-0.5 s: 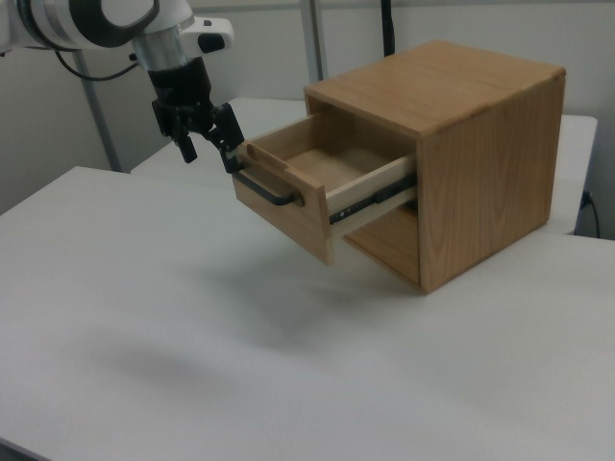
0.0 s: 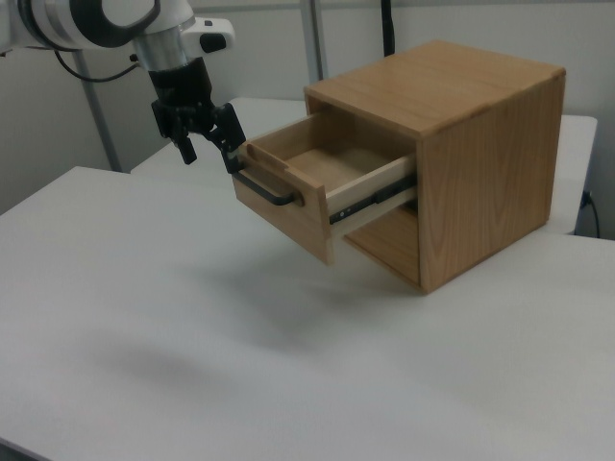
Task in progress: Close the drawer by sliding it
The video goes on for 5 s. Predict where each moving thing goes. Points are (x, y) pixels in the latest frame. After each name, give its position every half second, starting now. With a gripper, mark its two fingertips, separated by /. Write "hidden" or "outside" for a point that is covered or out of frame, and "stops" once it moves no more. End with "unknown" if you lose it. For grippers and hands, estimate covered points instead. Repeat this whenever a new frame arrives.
wooden drawer with black handle: (325, 182) (327, 181) (328, 180) (332, 178) (345, 169) (359, 155) (364, 150) stops
gripper: (234, 171)/(195, 163) (232, 178)/(199, 171) (230, 197)/(230, 196) (250, 185)/(250, 185) (281, 175)/(281, 174) (331, 159)/(331, 159) (351, 160)/(350, 160) (350, 158)/(350, 158) (299, 167)/(299, 167) (232, 176)/(232, 176) (195, 189)/(195, 189)

